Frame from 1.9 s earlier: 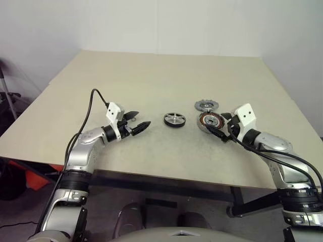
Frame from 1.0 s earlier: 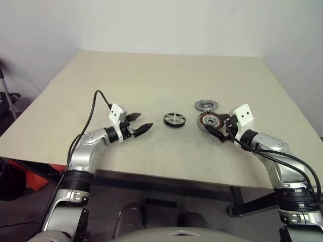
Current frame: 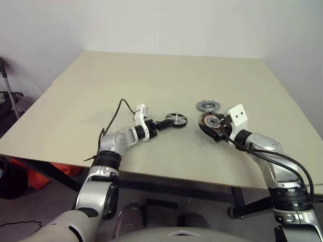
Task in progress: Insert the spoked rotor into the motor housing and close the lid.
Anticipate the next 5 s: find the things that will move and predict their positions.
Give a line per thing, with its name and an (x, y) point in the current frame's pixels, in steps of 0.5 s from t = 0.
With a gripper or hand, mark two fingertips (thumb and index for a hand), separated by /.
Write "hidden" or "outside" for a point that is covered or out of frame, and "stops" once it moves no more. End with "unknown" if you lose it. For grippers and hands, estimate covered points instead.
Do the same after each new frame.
spoked rotor: (177, 120) (179, 122) (180, 123) (180, 122) (166, 110) (154, 108) (151, 109) stops
left gripper: (168, 124)/(174, 120) (178, 121)/(184, 113) (176, 120)/(178, 116) (176, 120)/(179, 115) (161, 110)/(163, 106) (149, 107)/(151, 103) (138, 102)/(140, 95) (139, 103)/(144, 100) (141, 106)/(148, 107) (140, 110)/(148, 111) (140, 112)/(148, 113)
right gripper: (198, 124)/(211, 114) (198, 123)/(211, 114) (198, 122)/(211, 113) (198, 122)/(211, 113) (199, 121)/(212, 113) (198, 121)/(212, 113) (198, 122)/(211, 113) (207, 124)/(220, 117) (218, 136)/(227, 119) (206, 138)/(214, 120) (205, 139)/(211, 121)

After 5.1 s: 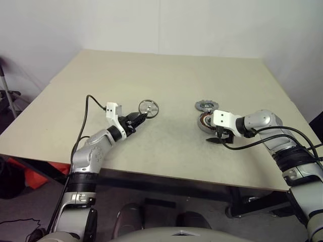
motor housing with copper coils: (211, 123) (211, 123) (211, 123) (211, 123) (208, 123) (198, 123) (188, 123) (185, 124) stops
gray motor lid: (207, 106) (207, 106) (207, 106) (207, 106) (203, 106) (190, 106) (177, 107) (174, 107) stops
left gripper: (140, 112)/(148, 113) (144, 115)/(152, 117) (147, 118)/(155, 120) (148, 122)/(156, 125) (147, 121)/(155, 124) (139, 118)/(147, 120) (131, 115)/(139, 117) (127, 116)/(136, 118) (125, 117)/(134, 120) (127, 115)/(137, 119) (130, 114)/(139, 118)
right gripper: (205, 140)/(211, 121) (207, 137)/(210, 119) (208, 137)/(210, 120) (208, 137)/(210, 120) (204, 132)/(206, 120) (189, 131)/(193, 120) (174, 131)/(180, 120) (176, 120)/(183, 111) (183, 106)/(190, 99) stops

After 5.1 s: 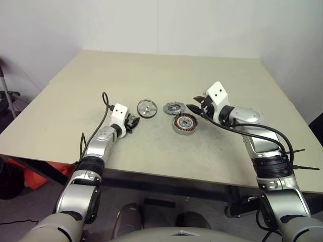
small metal washer: (133, 117) (131, 118) (132, 118) (149, 120) (170, 121) (187, 123) stops
left gripper: (130, 113)/(140, 117) (129, 115)/(137, 118) (130, 116)/(134, 117) (148, 118)/(152, 120) (168, 119)/(172, 121) (185, 120)/(188, 123) (187, 120)/(190, 123) (187, 119)/(191, 123) (182, 112)/(188, 119) (164, 100)/(170, 104) (146, 107)/(151, 110)
right gripper: (186, 105)/(193, 98) (187, 104)/(194, 97) (187, 104)/(194, 97) (193, 111)/(201, 104) (201, 120)/(209, 113) (202, 128)/(210, 122) (200, 132)/(207, 125) (200, 133)/(208, 126) (199, 131)/(206, 124) (192, 127)/(199, 120) (188, 122)/(195, 115)

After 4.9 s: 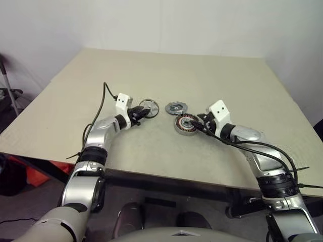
spoked rotor: (149, 108) (149, 108) (149, 108) (149, 108) (149, 108) (149, 108) (149, 108) (148, 106) (147, 104) (148, 104) (158, 91)
left gripper: (144, 106)/(150, 109) (150, 111)/(156, 114) (155, 118)/(160, 124) (157, 120)/(162, 126) (158, 123)/(163, 128) (158, 122)/(163, 127) (142, 115)/(148, 118) (148, 110)/(152, 112) stops
right gripper: (190, 121)/(197, 115) (181, 124)/(187, 117) (182, 123)/(188, 117) (182, 121)/(189, 114) (183, 118)/(189, 111) (182, 120)/(189, 114) (190, 107)/(197, 102) (192, 113)/(199, 108) (191, 114)/(198, 108) (182, 120)/(189, 114) (188, 117)/(195, 111)
human hand: outside outside outside outside outside outside outside outside outside (165, 88)/(164, 97) (168, 81)/(169, 87)

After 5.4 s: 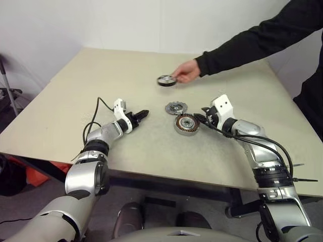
spoked rotor: (167, 81) hidden hidden (231, 134) (231, 134) (234, 134) (232, 134) (230, 132) (227, 129) (210, 118) (198, 115)
left gripper: (146, 110)/(149, 111) (146, 116)/(151, 118) (153, 119)/(158, 121) (157, 120)/(162, 124) (169, 123)/(173, 129) (173, 127)/(176, 135) (173, 129)/(176, 136) (171, 129)/(174, 136) stops
right gripper: (193, 114)/(201, 108) (197, 116)/(204, 111) (188, 118)/(194, 113) (198, 109)/(206, 105) (234, 122)/(242, 123) (239, 134)/(245, 137) (238, 137)/(241, 141) (234, 129)/(236, 133) (232, 126)/(233, 131) (215, 116)/(217, 120) (203, 113)/(204, 118)
human hand: (172, 76)/(173, 80) (224, 108)/(227, 113) (257, 112)/(259, 122) outside outside outside outside outside outside outside outside

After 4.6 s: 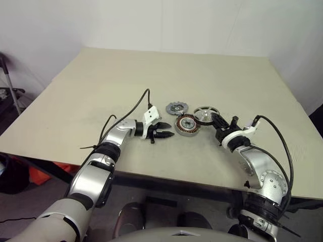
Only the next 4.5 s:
spoked rotor: (206, 115) (195, 115) (190, 118) (189, 120) stops
right gripper: (211, 113)/(212, 118) (201, 113)/(202, 118) (198, 113)/(199, 120) (200, 111)/(202, 120) (202, 109)/(204, 120) (194, 111)/(200, 117) (180, 115)/(191, 113) (182, 119)/(190, 113) (190, 123)/(192, 113) (197, 128)/(194, 114)

